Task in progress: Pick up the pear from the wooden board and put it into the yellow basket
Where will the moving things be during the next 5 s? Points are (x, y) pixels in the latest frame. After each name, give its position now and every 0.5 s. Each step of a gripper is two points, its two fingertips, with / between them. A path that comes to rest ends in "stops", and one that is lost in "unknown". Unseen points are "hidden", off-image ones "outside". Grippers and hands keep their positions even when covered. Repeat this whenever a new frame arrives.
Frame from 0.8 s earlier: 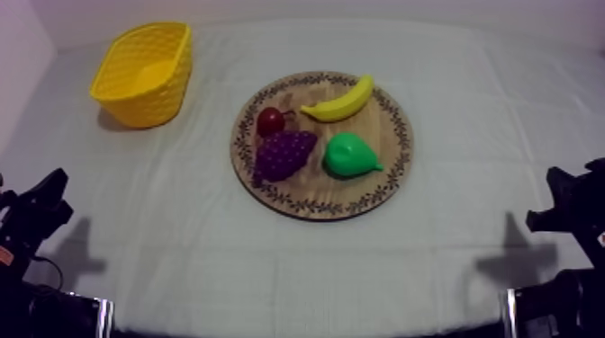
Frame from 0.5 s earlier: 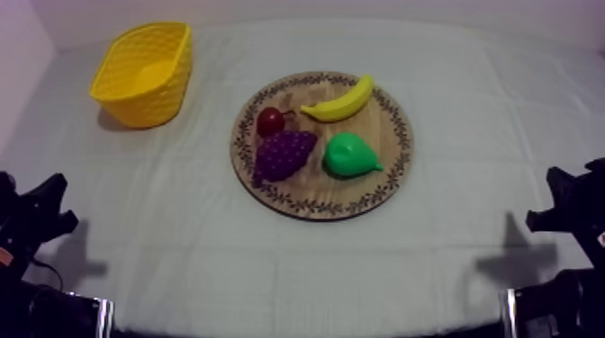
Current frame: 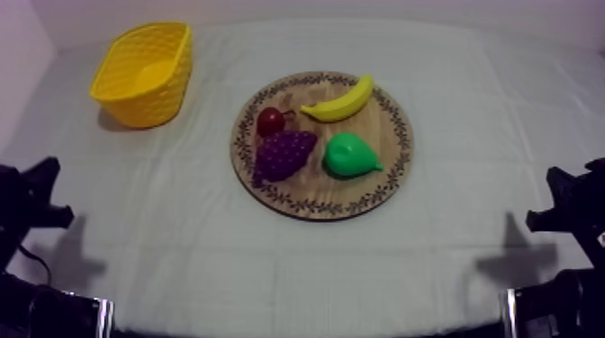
green pear: (351, 156) (351, 156) (351, 156) (351, 156) (351, 156) (351, 156) (346, 150) (340, 144) (334, 140) (271, 49) (213, 45)
robot's left gripper: (58, 169)/(59, 169) (70, 29)/(70, 29) outside (344, 84)/(344, 84) (328, 63)/(361, 127) (326, 69)/(359, 128) (329, 104)/(359, 156) (313, 121)/(342, 169) (319, 125)/(343, 158) (254, 53)/(286, 84) (113, 27)/(149, 43)

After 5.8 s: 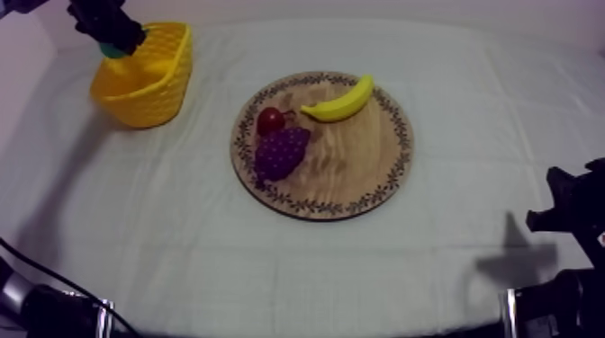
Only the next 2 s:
green pear: (121, 40) (148, 67) (152, 76) stops
robot's left gripper: (106, 48)/(141, 60) (131, 74)/(163, 85) (132, 58)/(152, 63) (86, 40)/(86, 40) (49, 147)/(50, 147)

